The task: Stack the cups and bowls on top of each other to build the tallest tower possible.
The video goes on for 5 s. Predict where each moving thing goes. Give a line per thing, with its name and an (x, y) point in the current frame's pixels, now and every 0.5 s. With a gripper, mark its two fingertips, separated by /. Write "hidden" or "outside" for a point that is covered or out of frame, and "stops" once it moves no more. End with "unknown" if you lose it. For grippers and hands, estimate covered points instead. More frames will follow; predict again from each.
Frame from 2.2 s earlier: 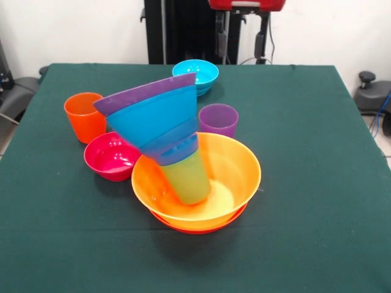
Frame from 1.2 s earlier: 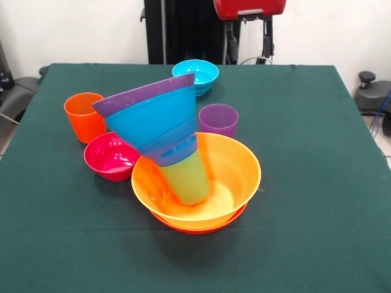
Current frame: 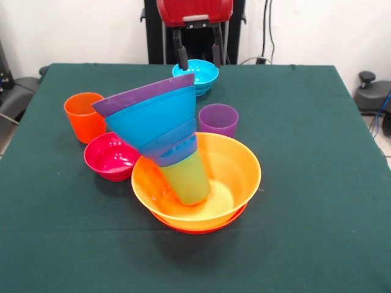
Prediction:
purple plate: (145, 96) (145, 96) (145, 96) (146, 96) (147, 97) (151, 96) (179, 95) (218, 93) (221, 96) (184, 103) (143, 118)
large blue bowl: (153, 120) (153, 120) (153, 120) (154, 120) (155, 120) (159, 120) (183, 120) (216, 120) (217, 123) (187, 129) (157, 141)
translucent blue bowl: (170, 143) (170, 143) (170, 143) (170, 143) (171, 143) (174, 143) (190, 145) (211, 147) (211, 151) (189, 156) (171, 162)
green cup: (185, 177) (185, 177) (185, 177) (185, 177) (186, 177) (187, 177) (194, 178) (202, 179) (203, 181) (192, 186) (184, 185)
gripper: (218, 65)/(192, 67) (208, 78)/(181, 80) (192, 90)/(165, 92) (192, 94)/(165, 97) (205, 97)/(179, 101) (209, 99)/(183, 103) (229, 100)/(202, 105) (269, 104)/(242, 109) (283, 111)/(256, 116) (243, 121)/(214, 123) (216, 128)/(186, 128)

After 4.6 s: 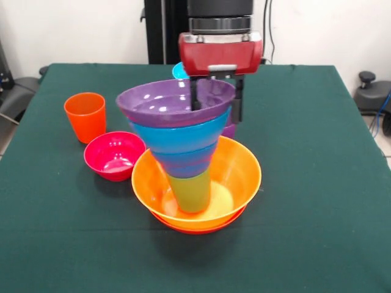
purple plate: (176, 104) (135, 121) (166, 164) (187, 182) (196, 168) (182, 131) (168, 123) (156, 120) (126, 107) (139, 103) (159, 100)
large blue bowl: (181, 131) (151, 143) (173, 170) (188, 180) (193, 170) (182, 144) (173, 138) (165, 137) (137, 133) (142, 125) (152, 117)
translucent blue bowl: (184, 157) (167, 163) (180, 176) (189, 181) (190, 174) (181, 160) (177, 158) (173, 158) (156, 158) (148, 154) (144, 150)
green cup: (189, 187) (183, 184) (187, 186) (190, 186) (187, 182) (180, 177) (179, 176) (179, 178) (176, 180) (173, 182) (169, 183)
gripper: (233, 123)/(203, 124) (215, 131)/(185, 130) (217, 139)/(187, 138) (230, 142)/(200, 142) (240, 137)/(212, 137) (218, 104)/(192, 101) (203, 93)/(177, 88) (193, 91)/(167, 85) (189, 94)/(163, 88) (195, 112)/(169, 107) (204, 128)/(179, 125)

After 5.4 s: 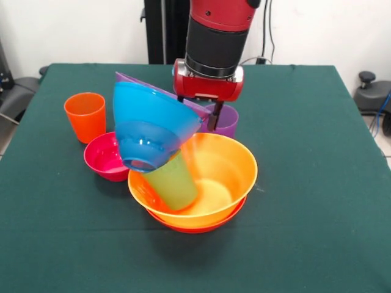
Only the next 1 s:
purple plate: (162, 100) (169, 100) (213, 107)
large blue bowl: (155, 118) (160, 118) (189, 121)
translucent blue bowl: (147, 146) (149, 148) (164, 136)
gripper: (209, 131)/(186, 129) (222, 130)/(198, 129) (269, 136)/(245, 136)

